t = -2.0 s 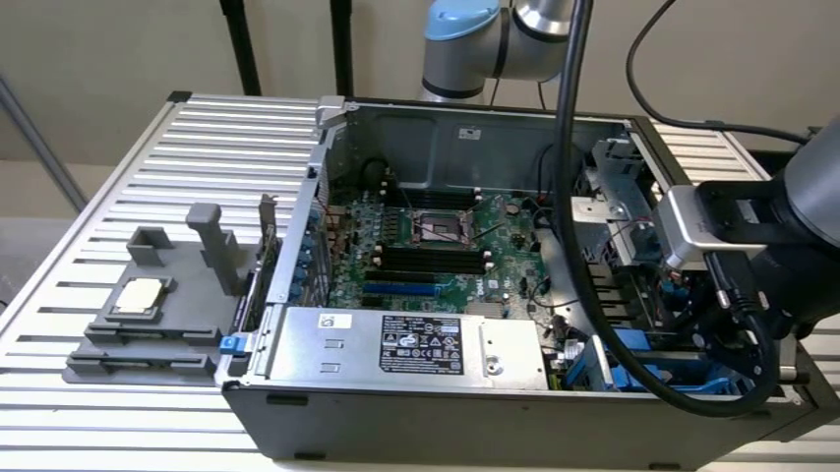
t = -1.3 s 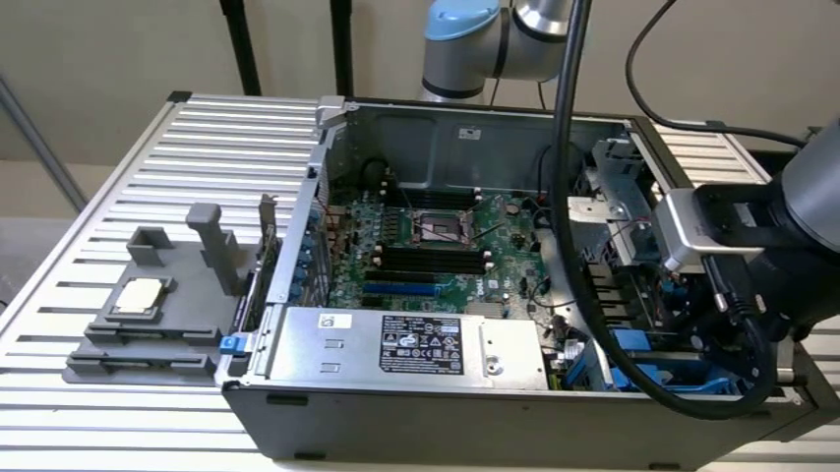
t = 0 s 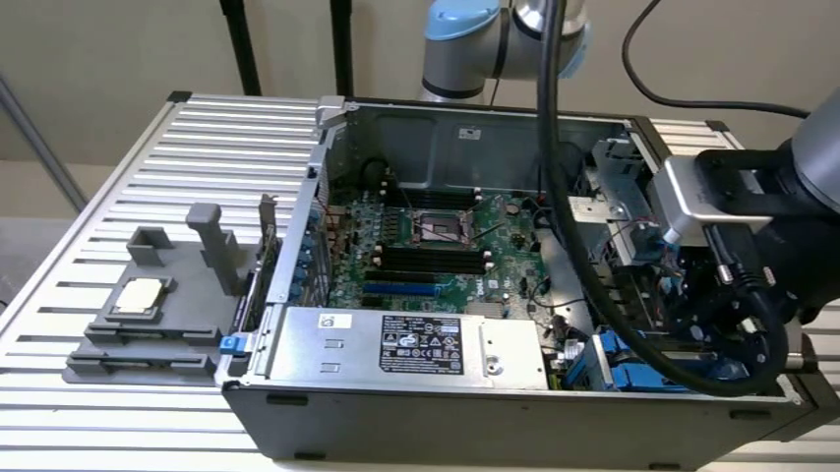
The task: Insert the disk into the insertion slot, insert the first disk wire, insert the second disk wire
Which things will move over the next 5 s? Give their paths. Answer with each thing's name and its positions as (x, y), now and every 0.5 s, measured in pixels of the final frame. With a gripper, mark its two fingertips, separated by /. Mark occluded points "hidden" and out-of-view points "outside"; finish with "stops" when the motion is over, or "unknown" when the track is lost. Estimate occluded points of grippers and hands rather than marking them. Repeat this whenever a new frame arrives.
gripper: (686, 316)/(692, 333) (662, 317)/(667, 335) (659, 318)/(665, 335) (659, 318)/(665, 335) (660, 318)/(665, 335) (660, 318)/(665, 335) (675, 291)/(682, 309) (687, 273)/(700, 305) stops

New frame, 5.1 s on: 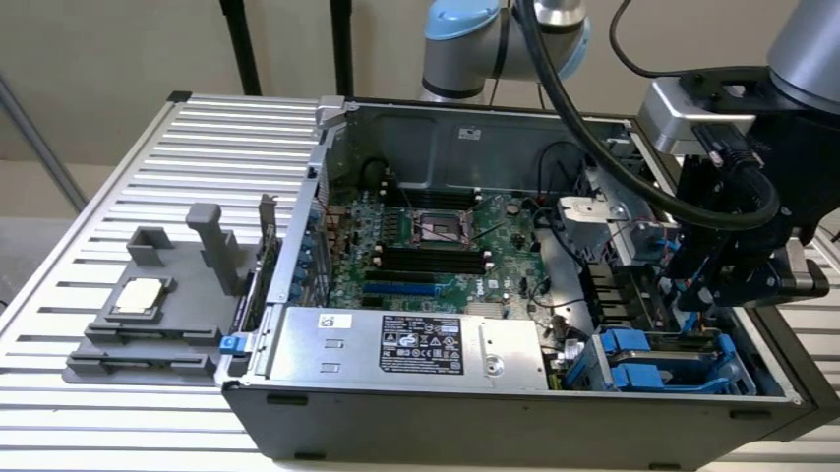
gripper: (685, 276)/(700, 305) (685, 278)/(700, 307) (686, 282)/(701, 311) (690, 293)/(699, 309) (694, 302)/(699, 310) (692, 304)/(696, 311) (684, 308)/(688, 314) (684, 317)/(687, 324) (683, 323)/(686, 330) stops

